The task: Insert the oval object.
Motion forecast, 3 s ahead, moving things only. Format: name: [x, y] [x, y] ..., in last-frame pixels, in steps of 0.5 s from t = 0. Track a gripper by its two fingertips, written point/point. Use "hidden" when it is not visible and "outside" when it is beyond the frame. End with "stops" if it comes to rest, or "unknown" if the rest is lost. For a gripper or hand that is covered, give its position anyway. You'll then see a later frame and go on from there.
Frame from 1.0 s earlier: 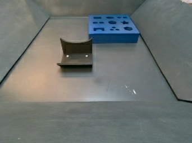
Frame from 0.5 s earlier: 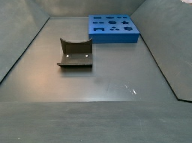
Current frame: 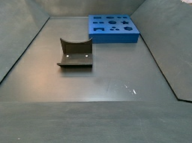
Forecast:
light blue oval peg: hidden [107, 4] [108, 5] [109, 7] [110, 8] [111, 9] [111, 9]
robot gripper: outside outside outside [109, 3]/[109, 1] [109, 5]/[112, 4] [110, 6]/[113, 5] [109, 7]/[112, 5]

